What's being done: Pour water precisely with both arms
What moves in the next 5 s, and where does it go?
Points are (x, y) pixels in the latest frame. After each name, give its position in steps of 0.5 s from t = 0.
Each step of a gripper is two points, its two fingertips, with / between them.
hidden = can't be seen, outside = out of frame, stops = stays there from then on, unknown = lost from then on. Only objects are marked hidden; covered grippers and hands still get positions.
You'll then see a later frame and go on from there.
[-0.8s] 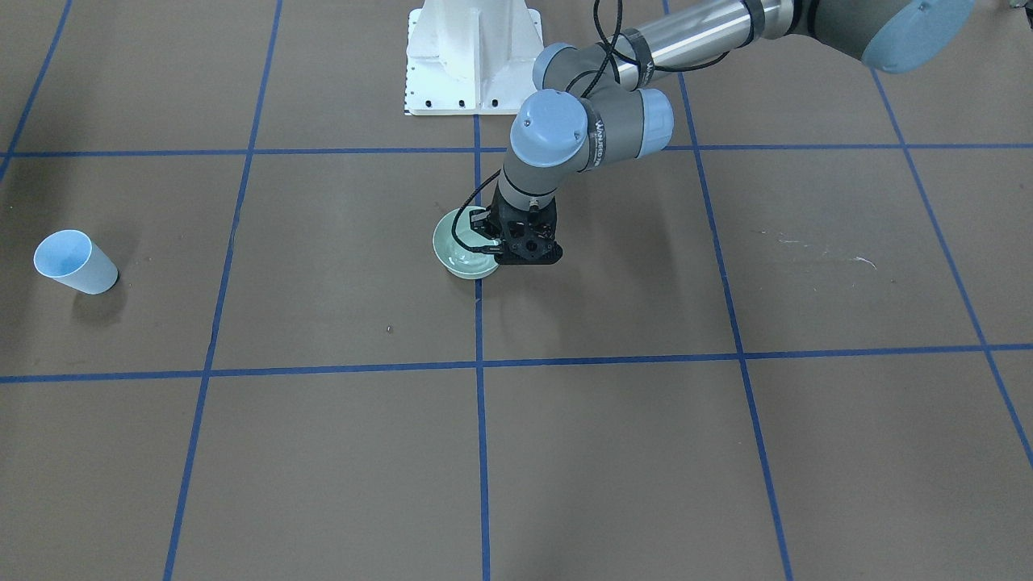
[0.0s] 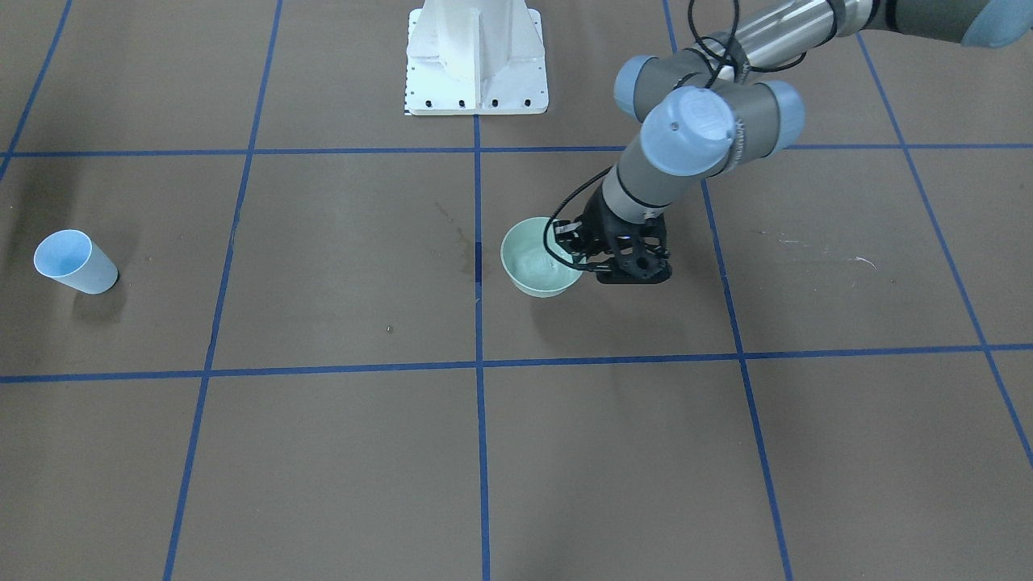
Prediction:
pale green bowl: (541, 257) (671, 256) (796, 255) (827, 263) (848, 269) stops
robot's left gripper: (574, 259)/(573, 259) (718, 267)/(716, 267) (827, 265)/(825, 264) (867, 270)/(865, 270) (880, 274)/(877, 274) (913, 277)/(879, 274) (996, 279)/(936, 272) outside/(1031, 263) outside outside outside

